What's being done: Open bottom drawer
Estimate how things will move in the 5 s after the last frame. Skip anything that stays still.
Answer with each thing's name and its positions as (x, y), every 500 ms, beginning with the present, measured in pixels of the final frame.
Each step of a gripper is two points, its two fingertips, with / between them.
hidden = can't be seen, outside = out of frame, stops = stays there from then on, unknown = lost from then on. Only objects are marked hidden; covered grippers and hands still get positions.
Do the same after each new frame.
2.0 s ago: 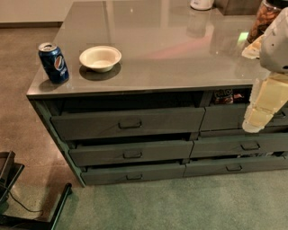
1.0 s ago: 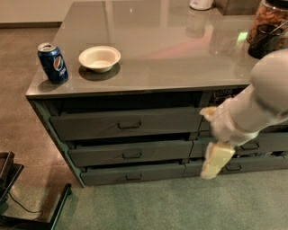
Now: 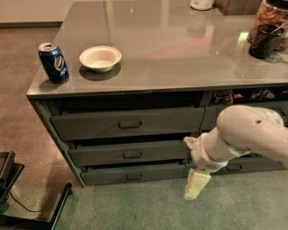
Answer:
robot gripper with cream fingers: (185, 139)/(189, 198) (176, 146)/(179, 202) (167, 153)/(170, 207) (160, 160)/(163, 210) (158, 165)/(160, 213) (156, 170)/(156, 215) (155, 172)/(155, 215) (156, 172)/(155, 214) (158, 171)/(156, 211) (159, 169)/(156, 206) (158, 167)/(155, 203)

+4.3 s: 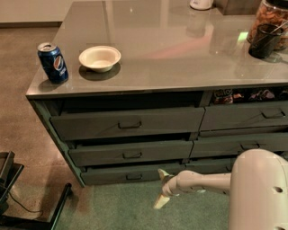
robot gripper with cream fingers: (159, 170)/(156, 208) (158, 167)/(155, 204) (158, 165)/(155, 201) (157, 163)/(155, 197) (157, 162)/(155, 195) (156, 162)/(155, 194) (155, 162)/(155, 194) (155, 163)/(154, 192) (153, 164)/(153, 184) (153, 166)/(152, 179) (153, 169)/(152, 182)

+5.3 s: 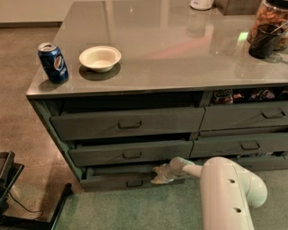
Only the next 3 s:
dark gray drawer with black handle: (133, 178) (133, 179) (134, 181) (134, 181) (134, 182) (134, 183) (134, 187)
robot gripper with cream fingers: (153, 169)/(152, 182) (153, 170)/(152, 184) (154, 173)/(154, 191) (155, 174)/(155, 199) (157, 175)/(157, 208) (158, 178)/(159, 214) (159, 184)/(162, 218)

